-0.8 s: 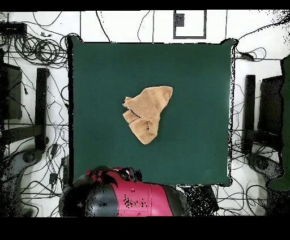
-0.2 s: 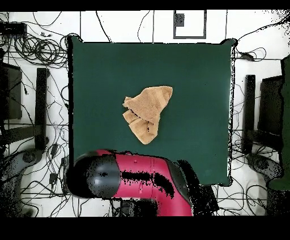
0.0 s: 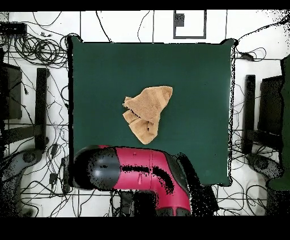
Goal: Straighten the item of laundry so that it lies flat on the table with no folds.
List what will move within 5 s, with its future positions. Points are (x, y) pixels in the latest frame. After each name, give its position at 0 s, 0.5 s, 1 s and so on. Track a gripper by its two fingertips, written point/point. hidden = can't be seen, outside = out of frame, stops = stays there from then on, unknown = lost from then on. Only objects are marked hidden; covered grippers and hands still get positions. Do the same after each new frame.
gripper: (113, 155)/(125, 154) (113, 153)/(125, 154) (114, 146)/(125, 148) (115, 137)/(126, 138) (122, 133)/(132, 136) (130, 135)/(138, 139) (130, 136)/(137, 142) (128, 133)/(134, 140) (128, 128)/(134, 135) (130, 112)/(137, 120) (132, 100)/(137, 109)

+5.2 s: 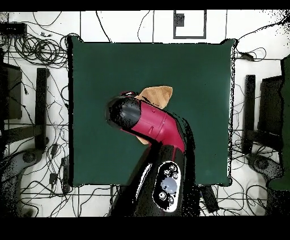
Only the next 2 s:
gripper: (133, 99)/(137, 109) (132, 101)/(135, 110) (136, 97)/(139, 106) (143, 92)/(146, 101) (143, 91)/(146, 101)

